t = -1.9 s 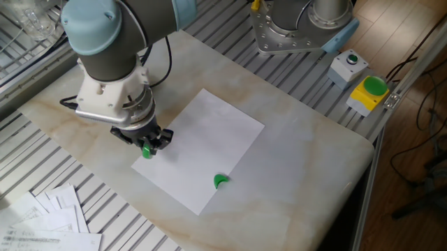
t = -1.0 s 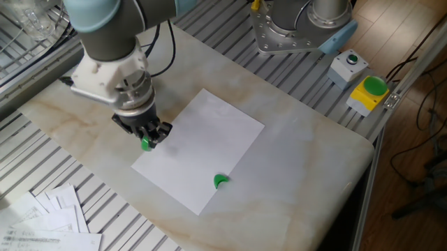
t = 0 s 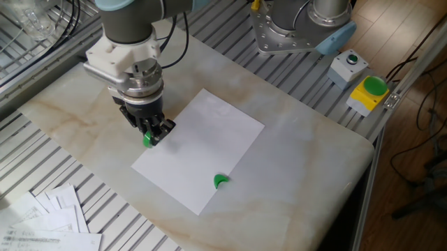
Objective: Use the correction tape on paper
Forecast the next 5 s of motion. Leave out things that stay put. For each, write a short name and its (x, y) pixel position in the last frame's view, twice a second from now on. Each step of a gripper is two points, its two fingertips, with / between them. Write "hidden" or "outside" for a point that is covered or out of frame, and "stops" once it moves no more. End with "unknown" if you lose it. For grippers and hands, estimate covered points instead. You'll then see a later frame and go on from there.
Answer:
green correction tape dispenser: (149, 139) (152, 136) (156, 135) (155, 136) (155, 136) (155, 137) (153, 138) (152, 139) (147, 144) (144, 148) (141, 151)
gripper: (156, 143)/(149, 140) (159, 140)/(153, 137) (162, 139)/(156, 136) (162, 139)/(156, 136) (162, 140)/(156, 137) (161, 142)/(155, 138) (159, 142)/(153, 139) (157, 145)/(151, 142) (154, 148)/(147, 145) (151, 152)/(145, 149) (147, 156)/(141, 153)

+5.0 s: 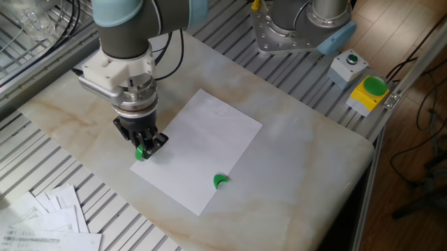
green correction tape dispenser: (141, 151) (139, 151) (140, 149) (137, 152) (137, 148) (143, 135) (145, 132) (149, 135) (150, 137) (151, 139) (148, 143)
gripper: (148, 156)/(142, 152) (145, 157)/(139, 153) (147, 153)/(140, 149) (146, 153)/(140, 150) (142, 156)/(135, 152) (149, 140)/(143, 137) (152, 136)/(146, 132) (155, 138)/(149, 134) (157, 142)/(151, 139) stops

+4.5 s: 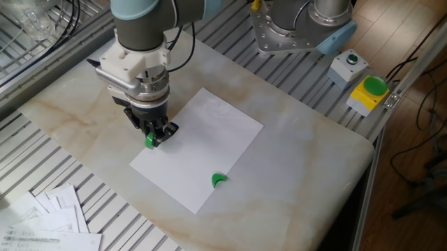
green correction tape dispenser: (151, 139) (148, 143) (144, 146) (142, 149) (139, 154) (140, 147) (146, 146) (152, 146) (159, 148) (171, 173) (171, 173)
gripper: (157, 144)/(151, 141) (156, 145)/(150, 142) (152, 148)/(146, 145) (148, 154)/(142, 150) (146, 158)/(140, 155) (146, 153)/(139, 150) (152, 149)/(145, 146) (159, 150)/(153, 147) (166, 151)/(160, 147) (174, 154)/(160, 147) (169, 143)/(163, 139)

